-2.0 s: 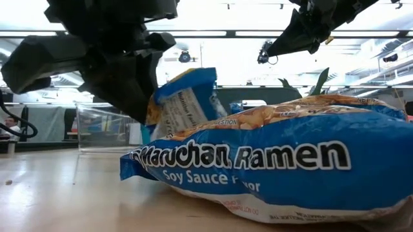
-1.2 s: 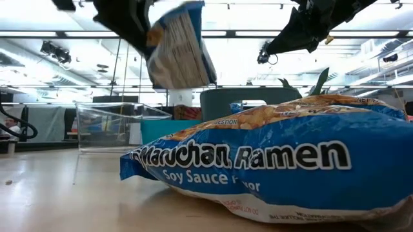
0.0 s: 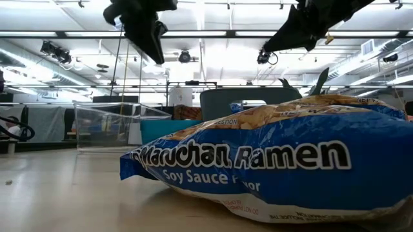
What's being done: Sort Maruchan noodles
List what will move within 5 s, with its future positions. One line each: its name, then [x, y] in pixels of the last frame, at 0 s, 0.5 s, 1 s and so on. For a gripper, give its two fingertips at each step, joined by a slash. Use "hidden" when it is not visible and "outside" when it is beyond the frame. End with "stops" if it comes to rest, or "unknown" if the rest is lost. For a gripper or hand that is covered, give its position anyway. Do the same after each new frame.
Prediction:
blue soy sauce ramen packet: [316, 142] [316, 142] [316, 142] [317, 143] [319, 144] [319, 144] [311, 144] [258, 87] [211, 55] [189, 68] [186, 103]
robot's left gripper: [163, 63]/[160, 63] [193, 40]/[188, 36] [231, 99]/[209, 110] [257, 137]/[230, 164] [255, 118]/[237, 136] [261, 115]/[245, 132] [253, 125]/[250, 129] [235, 52]/[235, 52] [196, 7]/[195, 7] [188, 40]/[188, 40] [186, 84]/[186, 84]
robot's right gripper: [264, 48]/[264, 49] [269, 55]/[269, 56] [269, 56]/[269, 57] [268, 55]/[268, 56] [268, 55]/[269, 56] [267, 55]/[267, 56] [267, 55]/[267, 56] [267, 55]/[268, 56] [266, 52]/[266, 54] [263, 46]/[263, 48] [262, 44]/[262, 46]

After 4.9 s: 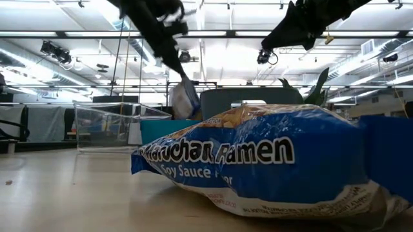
blue soy sauce ramen packet: [186, 101] [185, 108] [186, 107] [183, 106] [182, 111] [180, 118] [179, 125] stops
robot's left gripper: [185, 75]/[185, 75] [190, 90]/[190, 90] [197, 85]/[198, 85] [205, 79]/[205, 78] [190, 89]/[191, 89] [181, 91]/[182, 93] [184, 122]/[184, 125] [191, 82]/[189, 81] [184, 65]/[166, 58] [166, 132]/[120, 140] [171, 168]/[131, 186]

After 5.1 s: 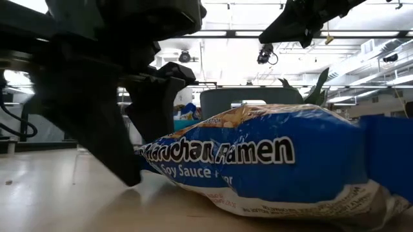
blue soy sauce ramen packet: [281, 163] [243, 147] [179, 113] [172, 81] [173, 91] [174, 102] [174, 103] [176, 106] [189, 113] [193, 111] [191, 109]
robot's left gripper: [173, 167]/[140, 183] [164, 166]/[163, 166] [178, 54]/[178, 54] [179, 42]/[179, 42] [191, 53]/[191, 53] [168, 89]/[168, 89] [168, 86]/[168, 86] [188, 99]/[188, 99] [199, 91]/[199, 91] [200, 89]/[200, 89] [195, 87]/[195, 87]

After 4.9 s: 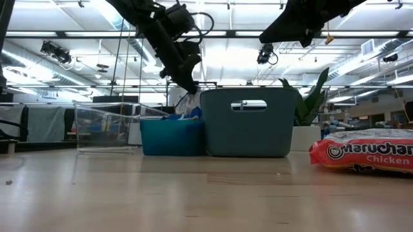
blue soy sauce ramen packet: [189, 112] [197, 94] [199, 92] [198, 94] [195, 96] [190, 98] [185, 100] [180, 102] stops
robot's left gripper: [194, 91]/[194, 91] [197, 73]/[197, 73] [200, 72]/[200, 72] [198, 74]/[198, 74] [191, 75]/[191, 75] [171, 42]/[171, 42] [177, 81]/[177, 81] [195, 102]/[195, 101] [183, 103]/[186, 105] [186, 70]/[186, 70] [170, 75]/[170, 77]

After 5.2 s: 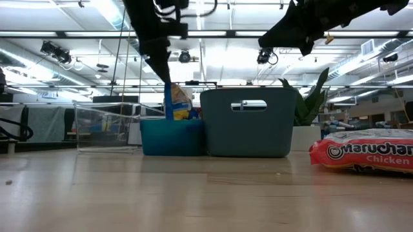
blue soy sauce ramen packet: [179, 104] [179, 105] [185, 97] [187, 100] [187, 101] [193, 98] [192, 101] [191, 109] [189, 109] [186, 107] [185, 112]
robot's left gripper: [169, 83]/[169, 85] [168, 93]/[168, 93] [180, 81]/[180, 81] [187, 78]/[187, 77] [186, 78]/[187, 78] [190, 75]/[190, 75] [193, 79]/[193, 79] [198, 92]/[199, 92] [186, 95]/[187, 95] [181, 69]/[183, 67] [182, 102]/[184, 102]
robot's right gripper: [258, 41]/[259, 43] [258, 40]/[258, 42] [258, 40]/[258, 42] [259, 42]/[259, 44] [259, 41]/[259, 43] [259, 41]/[259, 43] [257, 37]/[258, 39] [260, 33]/[260, 35] stops

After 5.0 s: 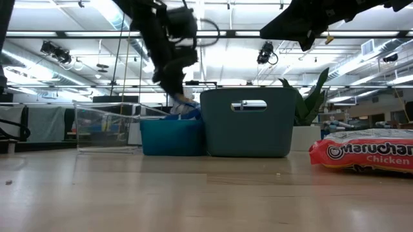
red chicken ramen packet: [373, 151] [373, 151] [373, 151] [373, 151] [373, 151] [374, 151] [374, 151] [357, 144] [267, 108] [217, 79] [208, 77]
robot's left gripper: [182, 102]/[184, 102] [175, 97]/[176, 97] [182, 109]/[184, 110] [190, 77]/[192, 76] [188, 77]/[186, 77] [164, 75]/[162, 74] [150, 55]/[148, 52] [149, 55]/[147, 53] [162, 66]/[161, 62] [184, 72]/[185, 59] [187, 77]/[195, 58]
robot's right gripper: [260, 33]/[260, 35] [259, 31]/[259, 34] [260, 30]/[260, 33] [264, 31]/[263, 34] [296, 72]/[295, 75] [305, 97]/[296, 98] [326, 152]/[308, 148] [322, 158]/[321, 158] [239, 76]/[239, 76] [202, 36]/[203, 36] [194, 34]/[194, 34]

